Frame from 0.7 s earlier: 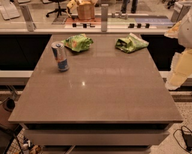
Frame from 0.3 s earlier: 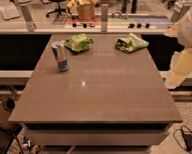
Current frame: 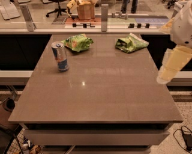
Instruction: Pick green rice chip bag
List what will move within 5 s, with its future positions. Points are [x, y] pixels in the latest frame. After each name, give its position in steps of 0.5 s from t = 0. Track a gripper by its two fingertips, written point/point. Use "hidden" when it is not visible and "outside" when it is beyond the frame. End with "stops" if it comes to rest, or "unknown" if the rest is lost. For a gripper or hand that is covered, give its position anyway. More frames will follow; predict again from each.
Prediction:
robot gripper: [161, 82]/[160, 30] [140, 73]/[140, 26] [123, 67]/[125, 23] [110, 62]/[113, 23] [102, 61]/[106, 26] [96, 57]/[100, 26] [91, 56]/[94, 27] [86, 57]/[90, 28] [82, 56]/[86, 30] [79, 57]/[83, 32] [78, 55]/[81, 34]

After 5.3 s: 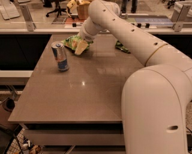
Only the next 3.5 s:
green rice chip bag: [78, 42] [77, 42] [77, 41] [77, 40] [78, 35] [82, 28] [85, 20] [88, 14]
robot gripper: [77, 54]/[79, 35] [78, 51]/[79, 38] [77, 49]/[79, 39] [78, 48]/[79, 38] [78, 43]/[80, 33] [82, 36]/[83, 26] [86, 28]/[87, 18] [88, 23]/[89, 13]

